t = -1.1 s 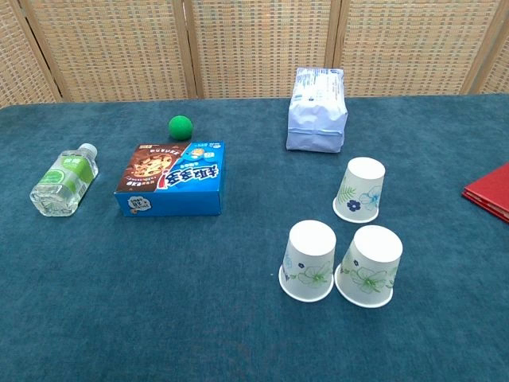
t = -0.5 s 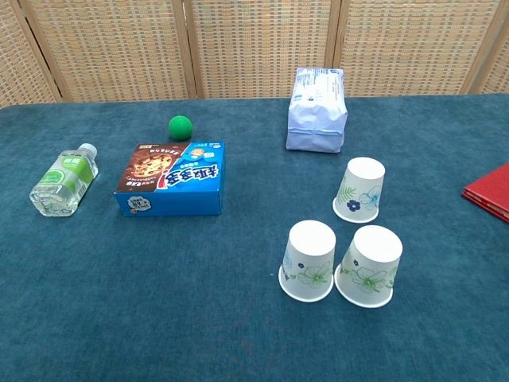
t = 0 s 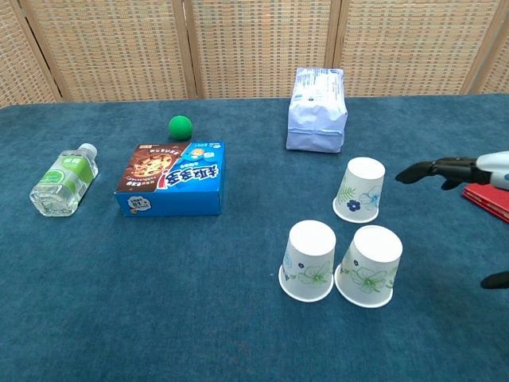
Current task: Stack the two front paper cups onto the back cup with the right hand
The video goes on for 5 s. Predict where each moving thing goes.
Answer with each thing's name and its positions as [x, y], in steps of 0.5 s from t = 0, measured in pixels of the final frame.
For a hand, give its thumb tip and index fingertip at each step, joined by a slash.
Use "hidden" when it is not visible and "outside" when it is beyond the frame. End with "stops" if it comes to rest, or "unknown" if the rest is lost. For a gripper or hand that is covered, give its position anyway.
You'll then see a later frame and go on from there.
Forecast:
white paper cup with green flowers: [369, 267] [369, 267] [370, 267] [371, 245] [383, 159] [378, 130] [366, 141] [364, 153] [361, 175] [360, 185] [360, 185]
right robot hand: [481, 284]/[397, 178] [413, 290]/[353, 219] [383, 283]/[355, 240] [383, 261]/[356, 219] [392, 171]/[372, 130] [383, 139]/[371, 102] [370, 148]/[360, 112] [371, 158]/[352, 119] [370, 171]/[333, 112] [352, 210]/[301, 140] [324, 266]/[264, 196]

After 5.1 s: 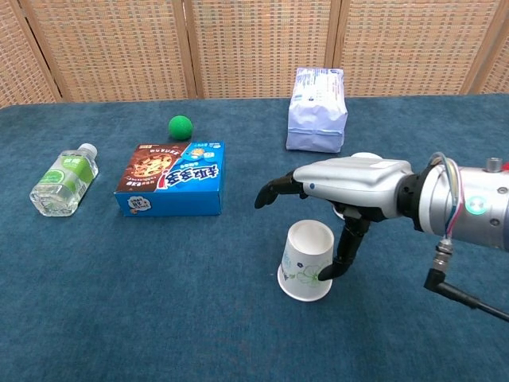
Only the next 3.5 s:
white paper cup with green and blue flowers: [306, 260] [308, 261] [325, 201] [362, 138] [370, 138] [368, 157] [362, 181] [362, 181]
right robot hand: [319, 277]/[256, 207] [317, 276]/[289, 238] [333, 213]/[310, 175] [367, 147]/[351, 111] [374, 147]/[359, 112] [377, 151]/[353, 101] [420, 151]/[380, 60] [480, 146]/[436, 34]

